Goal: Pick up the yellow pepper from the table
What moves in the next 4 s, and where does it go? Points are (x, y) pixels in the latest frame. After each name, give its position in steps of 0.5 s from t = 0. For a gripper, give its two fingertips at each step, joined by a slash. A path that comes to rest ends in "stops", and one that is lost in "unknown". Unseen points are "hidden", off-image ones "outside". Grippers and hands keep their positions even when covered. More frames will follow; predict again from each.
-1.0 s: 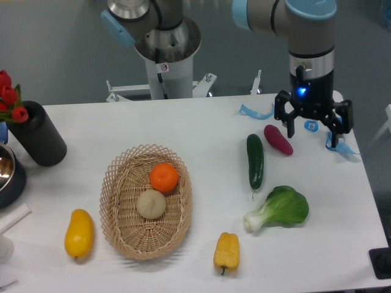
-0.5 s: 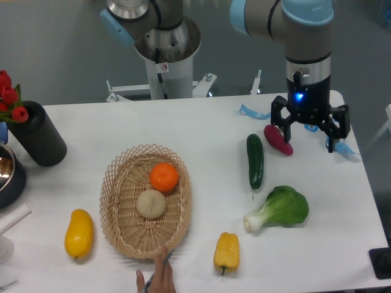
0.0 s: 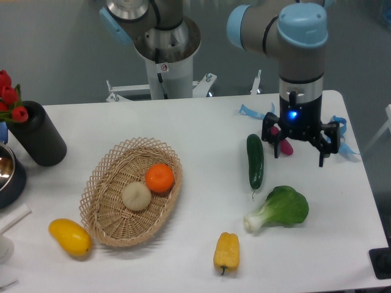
yellow pepper: (227, 252) (227, 252) (227, 252) (227, 252) (227, 252) (227, 252) (226, 253) (246, 249) (263, 245)
gripper: (321, 162)/(280, 154) (301, 187)/(260, 183) (255, 230)/(219, 219) (243, 252)/(208, 243) (245, 253)/(210, 245) (245, 254)/(211, 245) (235, 255)/(215, 250) (241, 256)/(227, 253) (296, 224)/(278, 222)

